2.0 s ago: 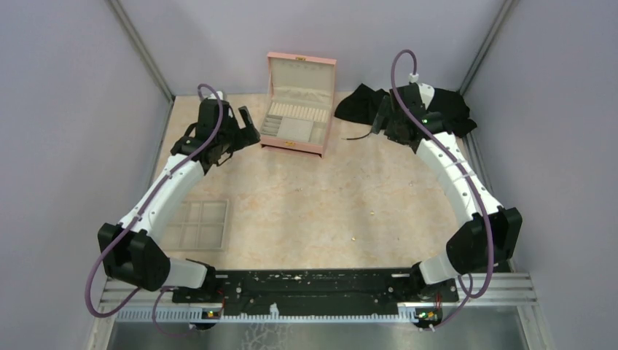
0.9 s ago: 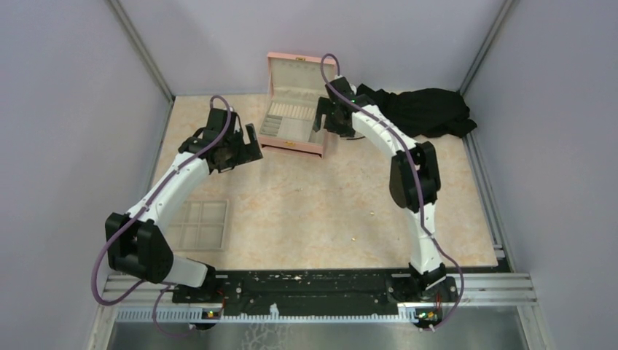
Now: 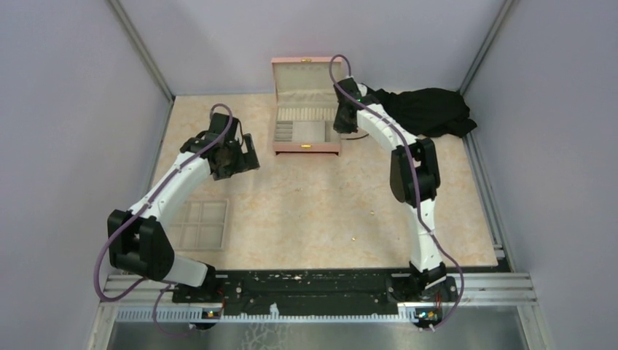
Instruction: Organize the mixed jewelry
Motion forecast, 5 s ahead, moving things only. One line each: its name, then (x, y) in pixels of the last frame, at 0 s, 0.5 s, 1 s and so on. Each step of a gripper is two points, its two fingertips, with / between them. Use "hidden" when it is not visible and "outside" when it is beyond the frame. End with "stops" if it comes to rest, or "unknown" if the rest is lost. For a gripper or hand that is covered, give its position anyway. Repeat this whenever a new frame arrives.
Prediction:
grey compartment tray: (194, 225) (194, 225) (203, 223) (229, 210) (229, 211) (233, 222) stops
robot's left gripper: (230, 175)/(256, 167) (216, 196)/(239, 185) (235, 210)/(254, 199) (243, 171)/(263, 159) (199, 187)/(217, 171) (196, 212)/(214, 193) (234, 172)/(258, 161) (248, 167)/(272, 161) stops
robot's right gripper: (341, 132)/(341, 132) (348, 123)/(363, 127) (356, 118)/(371, 122) (358, 130)/(374, 134) (356, 132)/(371, 135) (363, 150)/(379, 153) (370, 190)/(385, 193) (367, 213)/(376, 214) (368, 213)/(374, 214) (371, 212)/(372, 212) (331, 206)/(331, 206)

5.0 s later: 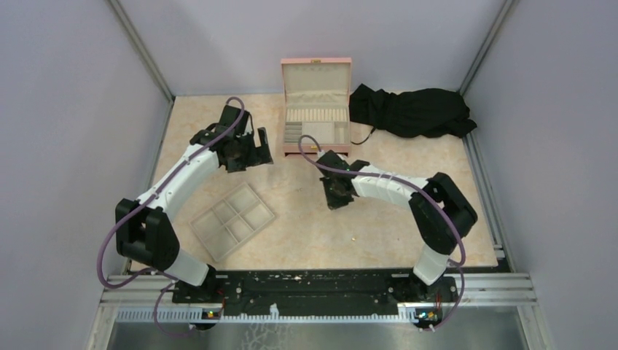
small gold earring: (353, 238) (353, 238) (353, 238) (353, 238) (353, 238) (353, 238) hidden hidden hidden hidden (257, 222)
robot's left gripper: (245, 168)/(270, 161) (201, 181)/(222, 164) (195, 183)/(215, 165) (199, 186)/(220, 169) (226, 187)/(250, 176) (221, 186)/(246, 176) (220, 189)/(246, 179) (221, 192)/(246, 182) (215, 193)/(241, 183) (200, 193)/(225, 180) (195, 199)/(220, 183)
robot's right gripper: (333, 207)/(334, 207) (294, 200)/(294, 200) (257, 205)/(261, 201) (276, 203)/(283, 199) (337, 207)/(348, 207) (348, 231)/(358, 235) (350, 237)/(355, 240) (349, 237)/(350, 238) (310, 214)/(311, 214) (270, 211)/(270, 211) (255, 201)/(263, 200)

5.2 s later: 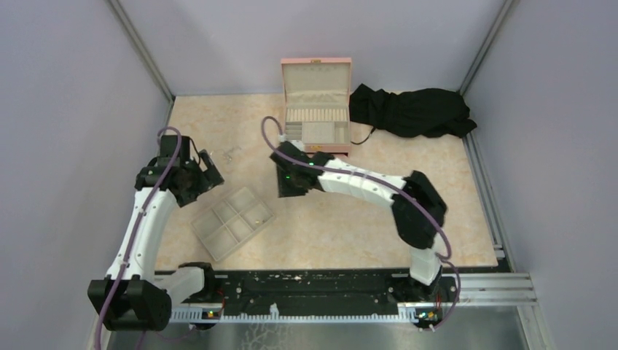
thin chain with pendant: (229, 155) hidden (229, 155) (227, 154) (226, 156) (229, 162) (233, 174) (238, 193) (241, 203) stops
robot's left gripper: (197, 197)/(221, 182) (216, 173)/(233, 165) (220, 158)/(231, 153) (223, 156)/(223, 156) (215, 141)/(215, 141) (226, 157)/(226, 157) (226, 156)/(226, 156) (233, 178)/(233, 178) (233, 193)/(252, 185) (284, 188)/(305, 194) (295, 184)/(308, 190)
robot's right gripper: (280, 194)/(288, 193) (345, 169)/(354, 170) (350, 172)/(359, 172) (351, 169)/(358, 169) (349, 169)/(357, 169) (346, 175)/(353, 175) (346, 178)/(352, 179) (347, 182)/(354, 182) (372, 172)/(380, 174) (394, 172)/(402, 176) (394, 172)/(402, 176)

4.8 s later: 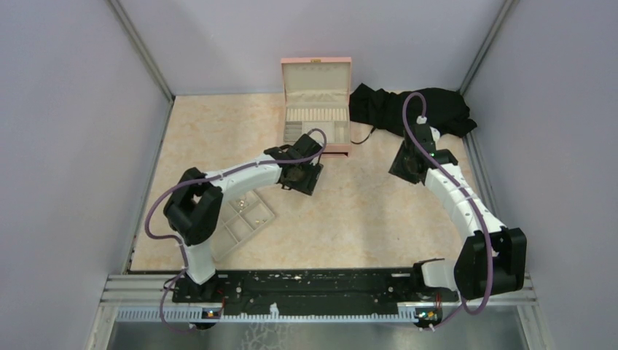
robot's left gripper: (294, 185)/(310, 192) (295, 184)/(302, 187) (298, 188)/(302, 190) (301, 187)/(303, 189) (302, 184)/(306, 186) (303, 187)/(306, 189) (304, 188)/(304, 188) (297, 179)/(297, 179) (260, 186)/(260, 186) (231, 203)/(231, 203) (226, 212)/(226, 212)
robot's right gripper: (394, 172)/(402, 176) (393, 172)/(402, 176) (392, 172)/(400, 176) (391, 173)/(399, 176) (389, 173)/(398, 177) (389, 173)/(397, 177) (389, 173)/(397, 177) (387, 173)/(395, 176) (385, 172)/(393, 175) stops

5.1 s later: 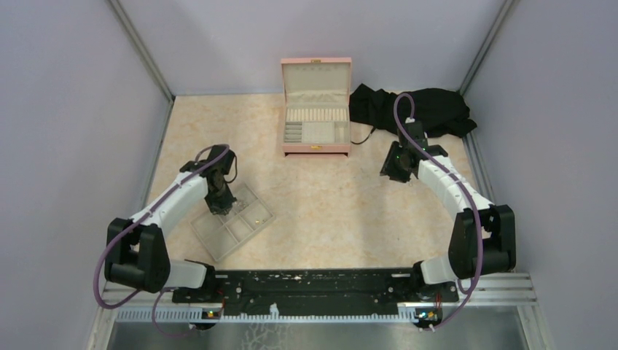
robot's left gripper: (226, 212)/(226, 212) (233, 222)/(233, 222) (238, 209)/(248, 205) (295, 187)/(310, 187) (294, 187)/(309, 188) (294, 187)/(309, 187) (294, 186)/(308, 187) (277, 189)/(292, 188) (255, 195)/(270, 191) (278, 212)/(292, 211) (299, 223)/(309, 221)
robot's right gripper: (382, 174)/(390, 177) (382, 174)/(390, 177) (388, 175)/(397, 178) (415, 179)/(424, 184) (409, 183)/(417, 187) (410, 183)/(413, 185) (408, 185)/(408, 185) (355, 187)/(355, 187) (306, 211)/(315, 211) (356, 175)/(367, 178) (377, 185)/(388, 188)

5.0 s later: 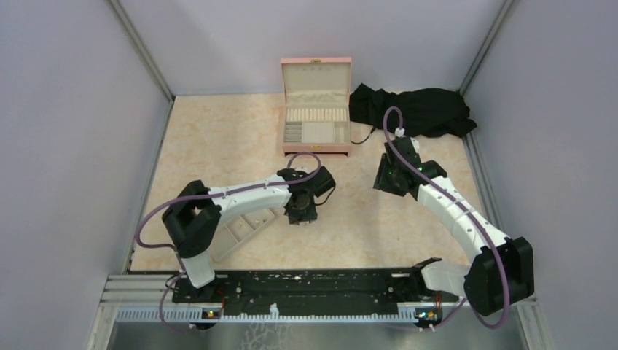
grey compartment tray: (233, 222) (233, 222) (233, 222) (233, 222) (233, 222) (233, 222) (233, 222) (233, 222) (233, 222) (249, 220) (269, 219)
small gold earring: (262, 220) (262, 220) (262, 220) (262, 220) (262, 220) (262, 220) (262, 220) (262, 220) (261, 221) (272, 228) (285, 236)
small gold earring: (257, 222) (257, 222) (257, 222) (257, 222) (257, 222) (257, 222) (257, 222) (257, 222) (257, 222) (267, 227) (280, 233)
thin chain with pendant: hidden hidden hidden hidden hidden hidden hidden hidden (242, 203) (263, 206) (287, 210)
tiny stud earring: (307, 224) (307, 224) hidden hidden hidden hidden hidden (240, 235) (240, 234) (248, 232) (260, 231)
robot's left gripper: (299, 223)/(309, 221) (304, 224)/(311, 223) (307, 223)/(310, 222) (307, 222)/(307, 222) (296, 206)/(296, 206) (250, 221)/(250, 221) (239, 234)/(243, 232) (242, 208)/(249, 204) (247, 192)/(255, 188) (269, 195)/(269, 195) (328, 221)/(328, 221)
robot's right gripper: (377, 185)/(388, 188) (376, 185)/(387, 187) (376, 185)/(387, 187) (376, 185)/(387, 187) (375, 185)/(386, 187) (373, 186)/(383, 188) (371, 186)/(381, 188) (371, 186)/(381, 188) (372, 186)/(383, 188) (373, 185)/(384, 187) (400, 172)/(410, 177)

